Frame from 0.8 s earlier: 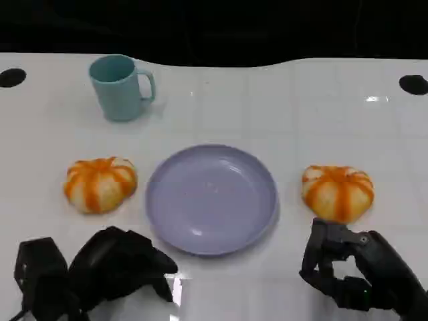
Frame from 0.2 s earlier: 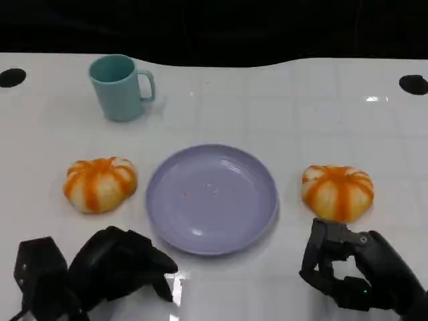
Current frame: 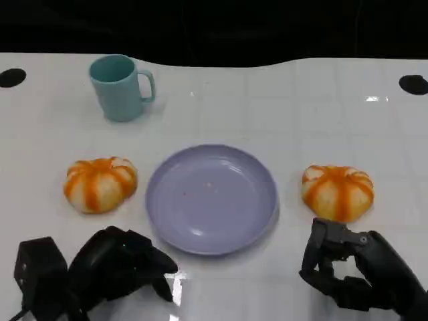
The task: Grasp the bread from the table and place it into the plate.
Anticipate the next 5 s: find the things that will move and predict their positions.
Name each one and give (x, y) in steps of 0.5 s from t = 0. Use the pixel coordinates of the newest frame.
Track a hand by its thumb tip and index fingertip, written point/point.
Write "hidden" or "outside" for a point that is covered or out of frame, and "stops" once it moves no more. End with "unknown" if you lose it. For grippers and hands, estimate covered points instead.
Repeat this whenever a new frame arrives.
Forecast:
orange-striped bread roll: (338, 193) (338, 193) (338, 193) (338, 193) (338, 193) (338, 193) (338, 193) (337, 193) (336, 191) (322, 183) (299, 171)
right robot hand: (300, 272)/(304, 274) (302, 266)/(300, 263) (306, 259)/(290, 233) (313, 257)/(296, 195) (322, 250)/(305, 173) (330, 232)/(314, 156) (332, 226)/(315, 153) (330, 228)/(313, 163) (320, 215)/(309, 168) (305, 206)/(295, 166) (286, 198)/(274, 159)

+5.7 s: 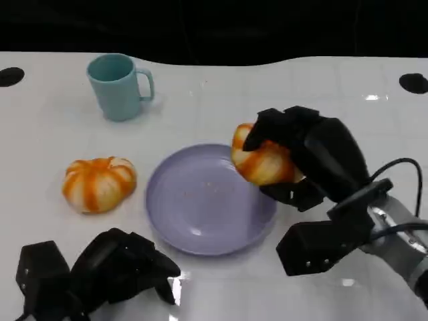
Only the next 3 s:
orange-striped bread roll: (268, 155) (240, 179) (215, 199) (201, 221) (202, 219) (200, 219) (198, 219)
right robot hand: (260, 188)/(245, 149) (236, 208)/(213, 170) (213, 228)/(185, 186) (213, 225)/(180, 168) (227, 225)/(195, 162) (258, 249)/(243, 211) (290, 272)/(290, 260)

